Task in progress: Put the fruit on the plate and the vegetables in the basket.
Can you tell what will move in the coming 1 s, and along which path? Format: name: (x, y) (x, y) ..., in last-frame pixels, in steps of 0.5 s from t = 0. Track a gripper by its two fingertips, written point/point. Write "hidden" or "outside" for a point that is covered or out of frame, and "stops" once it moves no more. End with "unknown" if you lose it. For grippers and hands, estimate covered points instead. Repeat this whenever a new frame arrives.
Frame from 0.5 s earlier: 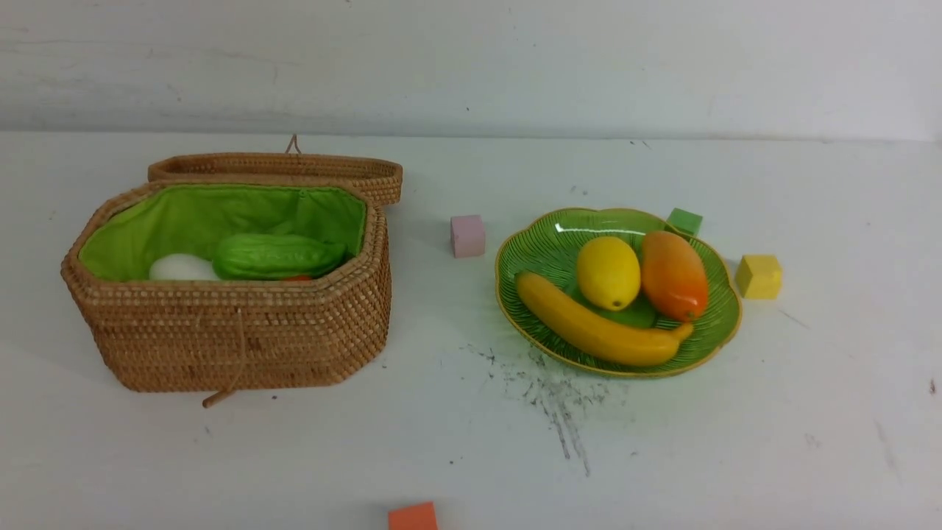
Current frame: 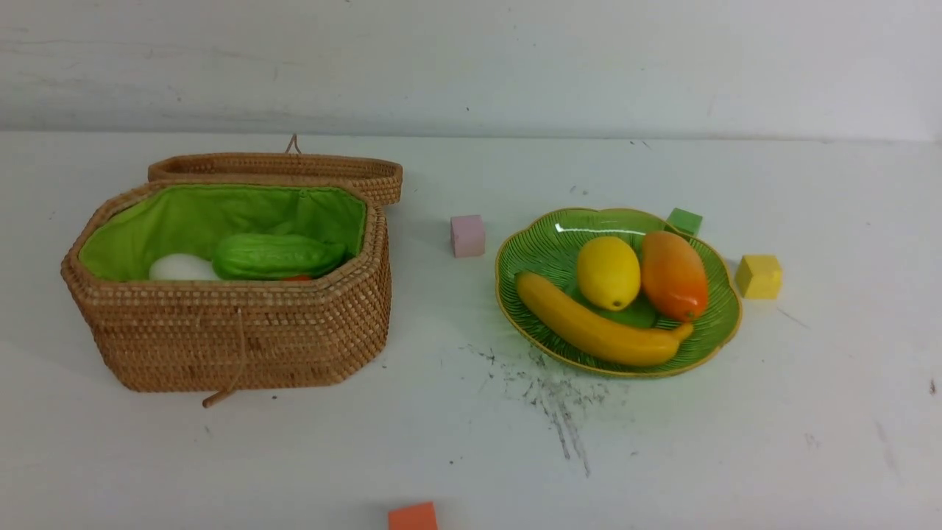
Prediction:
robot's left gripper: outside (26, 529)/(26, 529) outside

